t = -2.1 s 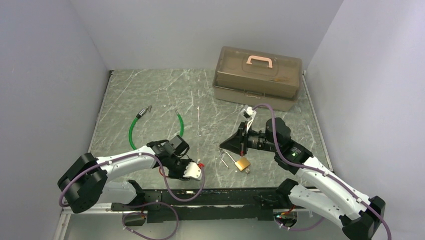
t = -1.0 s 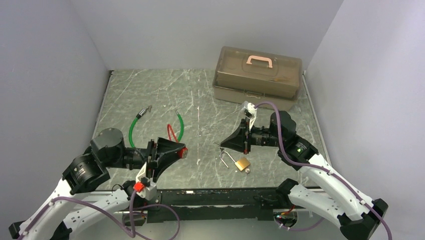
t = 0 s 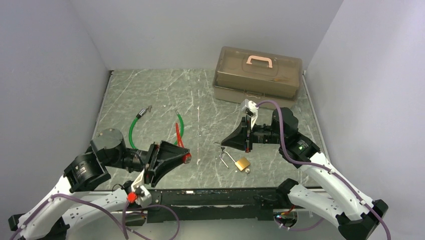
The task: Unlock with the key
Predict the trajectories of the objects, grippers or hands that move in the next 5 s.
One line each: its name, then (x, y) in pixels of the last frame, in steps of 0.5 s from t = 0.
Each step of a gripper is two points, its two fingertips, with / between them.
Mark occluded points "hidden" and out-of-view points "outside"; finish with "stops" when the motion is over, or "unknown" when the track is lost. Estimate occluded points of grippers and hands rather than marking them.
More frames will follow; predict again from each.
red cable padlock: (183, 145) (172, 153) (175, 176) (176, 179) stops
small silver key: (218, 143) (219, 141) (211, 154) (212, 162) (209, 172) (205, 175) (202, 175) (200, 176) (200, 176) (198, 176) (195, 176)
robot's left gripper: (189, 152)/(188, 159) (186, 149)/(185, 156) (189, 170)/(186, 175) (191, 174)/(188, 178) stops
robot's right gripper: (222, 142)/(222, 142) (222, 140)/(222, 140) (212, 154)/(212, 154) (213, 162)/(213, 162) (209, 173)/(209, 173) (205, 175)/(205, 175) (202, 174)/(202, 174) (201, 174)/(201, 174) stops

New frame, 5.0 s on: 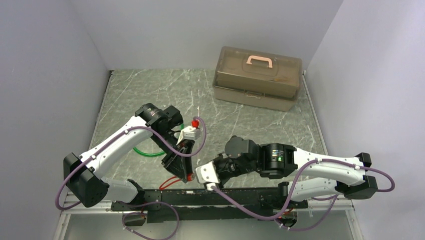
red cable padlock: (177, 181) (176, 181) (175, 181) (176, 180) (177, 180) (176, 178) (176, 175) (175, 173) stops
small silver key: (195, 176) (195, 176) hidden hidden (195, 175) (193, 173) (193, 171) (193, 169) stops
robot's left gripper: (191, 177)/(188, 181) (191, 176)/(188, 180) (191, 176)/(188, 179) (191, 175)/(188, 179) (191, 175)/(187, 179) (192, 174)/(188, 178) (191, 172)/(187, 177) (190, 167)/(187, 171) stops
robot's right gripper: (198, 175)/(198, 175) (198, 175)/(198, 175) (196, 175)/(196, 175) (195, 176)/(195, 176) (195, 176)/(195, 175) (195, 174)/(194, 174) (193, 171)/(193, 171) (194, 169)/(193, 169) (194, 165)/(194, 165) stops

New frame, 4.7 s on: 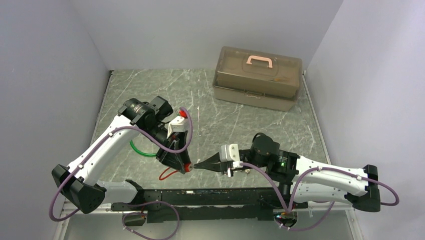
red cable padlock: (175, 171) (174, 169) (173, 166) (169, 160) (155, 164) (155, 164) (156, 164) (157, 164) (157, 165) (157, 166) (164, 159)
small silver key: (193, 167) (192, 166) (191, 164) (188, 172) (174, 167) (174, 165) (175, 165) (176, 164) (176, 167) (176, 169) (181, 159)
robot's left gripper: (190, 167)/(186, 172) (189, 164)/(186, 170) (189, 162)/(186, 168) (193, 162)/(191, 165) (184, 163)/(184, 163) (166, 162)/(165, 169) (166, 158)/(165, 165) (169, 160)/(168, 167) (168, 164)/(167, 173) (169, 166)/(168, 173) (175, 158)/(174, 164)
robot's right gripper: (193, 166)/(193, 165) (192, 164)/(192, 164) (191, 165)/(191, 165) (187, 168)/(187, 167) (199, 157)/(200, 139) (204, 161)/(208, 141) (204, 158)/(208, 138) (205, 155)/(209, 136) (205, 155)/(209, 136) (205, 154)/(209, 136) (207, 150)/(212, 134)

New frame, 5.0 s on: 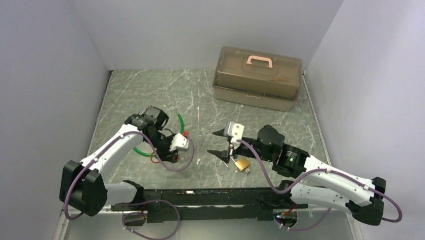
red cable padlock: (165, 158) (180, 151) (184, 151) (182, 151) (181, 152) (179, 151) (178, 148) (172, 137) (157, 112) (148, 99) (153, 104)
small silver key: (182, 158) (195, 145) (197, 142) (195, 142) (193, 143) (191, 142) (189, 139) (183, 128) (168, 105) (161, 94) (166, 98)
robot's left gripper: (177, 156)/(175, 163) (191, 145)/(188, 150) (193, 142)/(189, 147) (190, 142)/(187, 148) (190, 144)/(186, 150) (189, 144)/(185, 151) (187, 139)/(183, 146) (179, 127)/(177, 133) (162, 101)/(164, 109) (154, 93)/(159, 100) (161, 96)/(166, 104)
robot's right gripper: (208, 150)/(212, 133) (211, 148)/(217, 126) (209, 147)/(211, 121) (202, 144)/(200, 129) (198, 146)/(196, 125) (195, 147)/(193, 125) (201, 140)/(204, 119) (194, 136)/(199, 119) (192, 124)/(199, 109) (175, 104)/(182, 93) (176, 94)/(182, 86)

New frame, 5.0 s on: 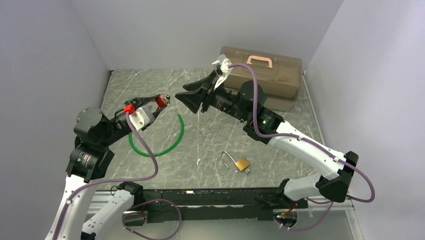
red cable padlock: (154, 104) (154, 104) (155, 105) (155, 105) (154, 105) (153, 105) (152, 106) (151, 108) (151, 110) (158, 124) (168, 141)
small silver key: (167, 99) (167, 99) (167, 101) (167, 101) (166, 101) (165, 101) (163, 101) (163, 103) (163, 105) (169, 120) (176, 139)
robot's left gripper: (161, 96)/(166, 104) (161, 97)/(166, 104) (161, 99)/(166, 106) (161, 99)/(166, 106) (160, 98)/(166, 105) (159, 98)/(165, 106) (157, 99)/(163, 106) (157, 101)/(162, 108) (159, 104)/(164, 111) (166, 109)/(171, 117) (176, 133)/(177, 143)
robot's right gripper: (176, 94)/(183, 86) (169, 97)/(175, 90) (166, 93)/(169, 90) (166, 94)/(169, 90) (167, 96)/(168, 93) (165, 96)/(165, 96) (162, 97)/(162, 96) (159, 99)/(159, 99) (160, 107)/(164, 102) (182, 110)/(188, 99) (191, 133)/(192, 119)

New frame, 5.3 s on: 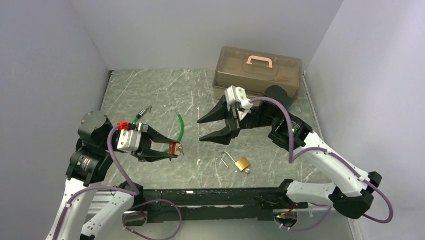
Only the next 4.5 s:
red cable padlock: (174, 151) (175, 156) (175, 161) (176, 164) (176, 163) (178, 156) (179, 148) (175, 147) (181, 147) (177, 143)
small silver key: (180, 149) (182, 153) (182, 156) (181, 157) (181, 155) (182, 147) (178, 138) (177, 136) (181, 136) (181, 134)
robot's left gripper: (179, 144)/(177, 154) (183, 153)/(180, 161) (183, 155)/(179, 163) (182, 154)/(178, 163) (182, 154)/(178, 162) (183, 145)/(181, 154) (179, 134)/(180, 142) (178, 134)/(178, 134) (175, 122)/(179, 150) (181, 129)/(183, 141)
robot's right gripper: (199, 138)/(197, 122) (192, 149)/(185, 136) (186, 157)/(181, 150) (183, 159)/(179, 152) (180, 155)/(179, 154) (180, 147)/(180, 147) (175, 135)/(175, 135) (177, 134)/(177, 133) (182, 133)/(182, 133) (180, 131)/(180, 131)

